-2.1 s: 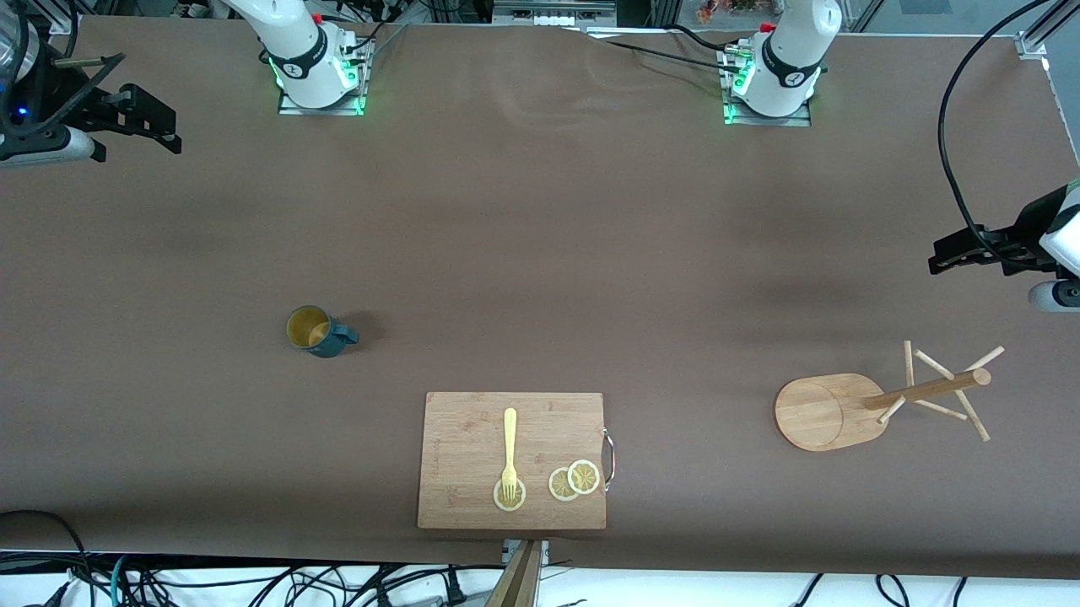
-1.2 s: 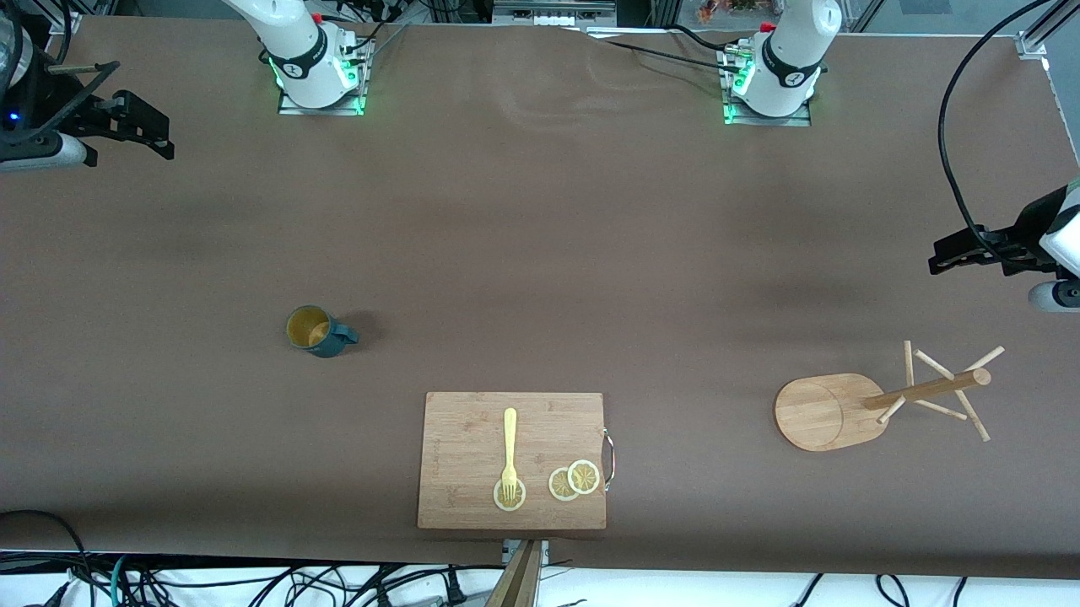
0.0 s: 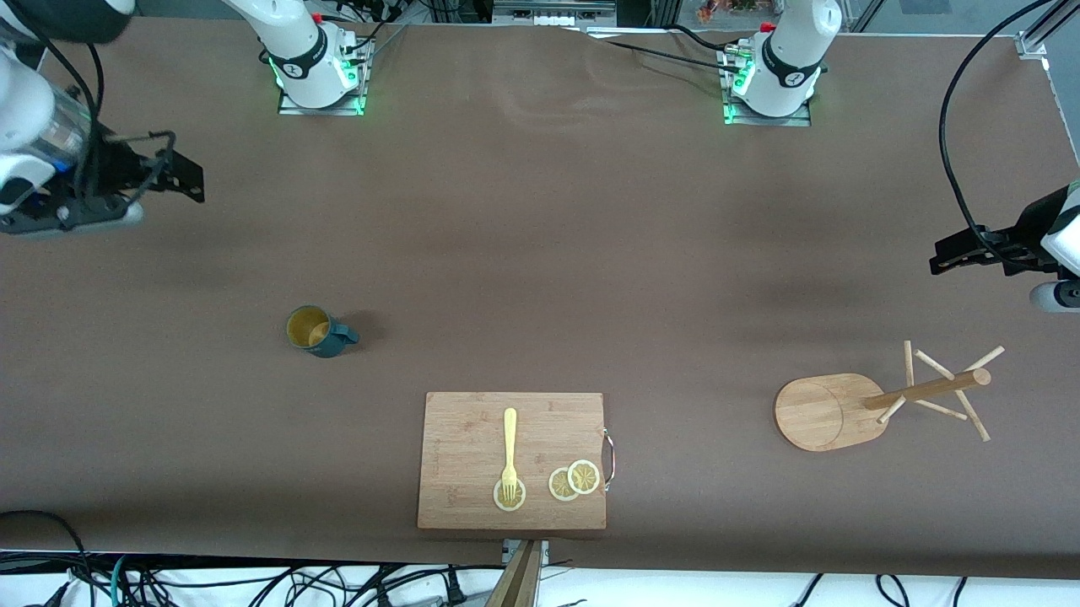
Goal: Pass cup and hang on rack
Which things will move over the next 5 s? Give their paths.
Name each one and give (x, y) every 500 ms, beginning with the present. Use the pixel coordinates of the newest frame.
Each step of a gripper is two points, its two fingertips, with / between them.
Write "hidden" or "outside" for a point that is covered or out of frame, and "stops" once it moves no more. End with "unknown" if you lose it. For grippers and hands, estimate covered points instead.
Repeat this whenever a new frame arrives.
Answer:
teal mug with yellow interior: (317, 332) (317, 332) (317, 332) (320, 329) (323, 326) (346, 322) (428, 299) (543, 261) (590, 251) (614, 248) (614, 248)
robot's left gripper: (934, 267)/(1001, 268) (934, 267)/(1002, 268) (934, 267)/(1001, 268) (935, 267)/(1002, 268) (934, 268)/(1002, 268) (930, 268)/(995, 269) (931, 270)/(997, 271) (932, 274)/(998, 275) (937, 277)/(1002, 277) (912, 283)/(971, 284) (841, 263)/(894, 284)
robot's right gripper: (135, 208)/(201, 199) (220, 308)/(273, 298) (248, 330)/(296, 321) (266, 329)/(304, 322) (289, 325)/(298, 324) (314, 321)/(316, 321) (396, 297)/(399, 297) (517, 252)/(520, 252) (583, 236)/(586, 237) (590, 239)/(592, 239) (588, 238)/(607, 241)

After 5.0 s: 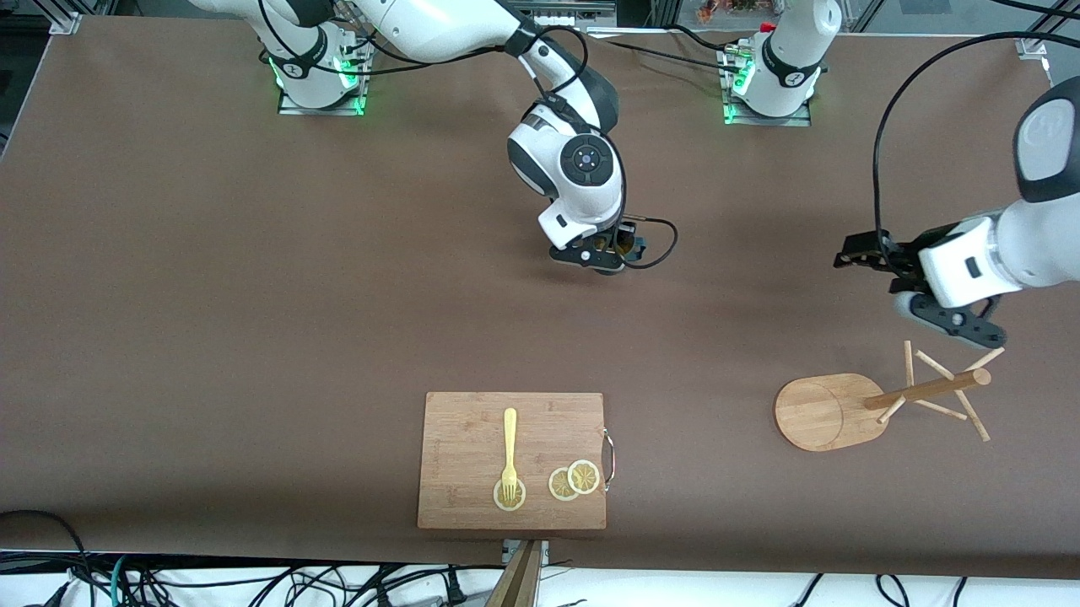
robot's left gripper: (835, 259)/(886, 284) (782, 225)/(809, 272) (741, 226)/(750, 275) (712, 237)/(710, 284) (679, 241)/(677, 283) (653, 241)/(651, 281) (638, 234)/(637, 274) (635, 225)/(635, 265) (632, 222)/(634, 262) (628, 222)/(631, 262) (624, 226)/(627, 257)
robot's right gripper: (589, 238)/(611, 241) (559, 234)/(609, 243) (426, 241)/(483, 253) (248, 187)/(309, 191) (148, 200)/(211, 202) (140, 207)/(206, 206) (141, 211)/(206, 210) stops

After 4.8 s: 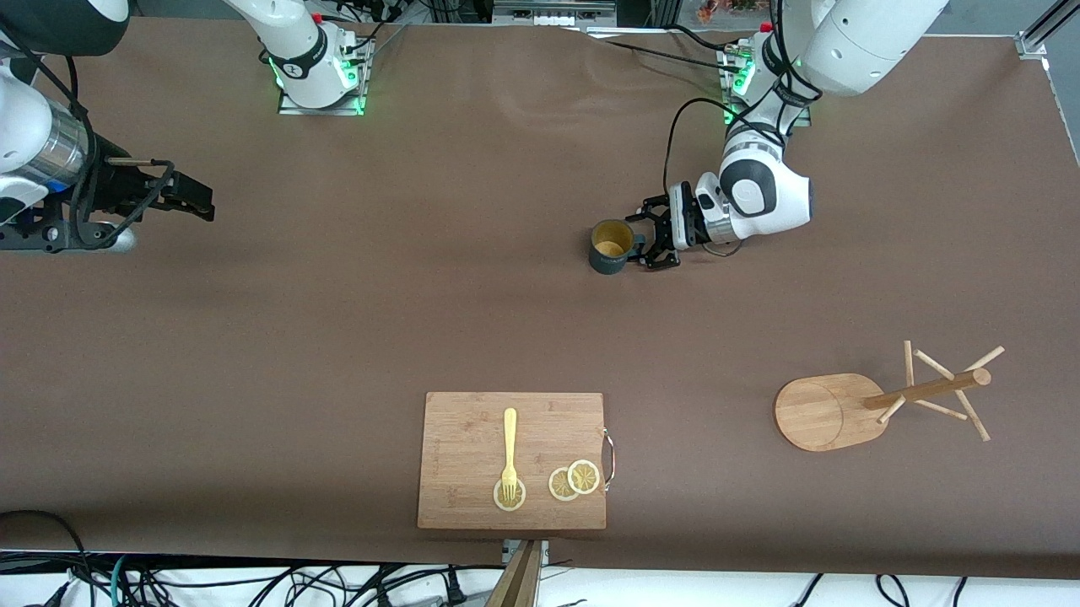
teal mug with yellow interior: (614, 248) (609, 243) (608, 240) (629, 263) (686, 277) (764, 285) (825, 297) (858, 314) (890, 331) (905, 346) (915, 353)
robot's left gripper: (626, 223)/(629, 259) (623, 234)/(624, 250) (623, 238)/(624, 247) (635, 251)/(638, 261) (677, 251)/(680, 260) (768, 242)/(770, 249) (832, 246)/(831, 249) (868, 262)/(864, 263) (894, 285)/(887, 285) (906, 304)/(897, 304) (919, 312)/(909, 312)

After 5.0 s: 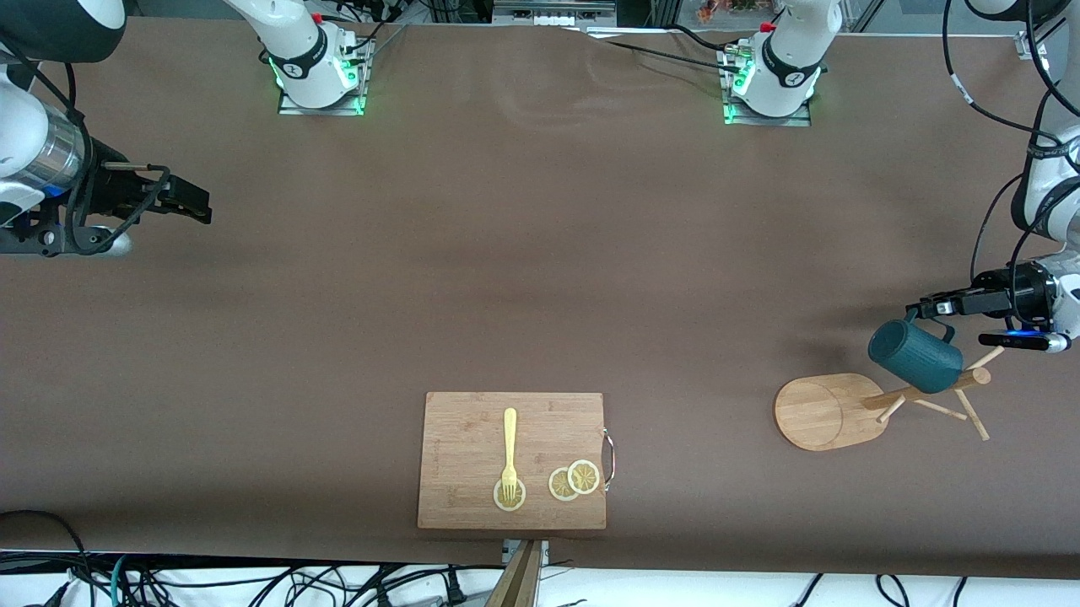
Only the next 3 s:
robot's left gripper: (919, 312)/(909, 312) (938, 312)/(908, 316) (946, 292)/(912, 298) (954, 254)/(937, 263) (968, 222)/(982, 239) (902, 223)/(952, 237) (931, 252)/(1003, 266)

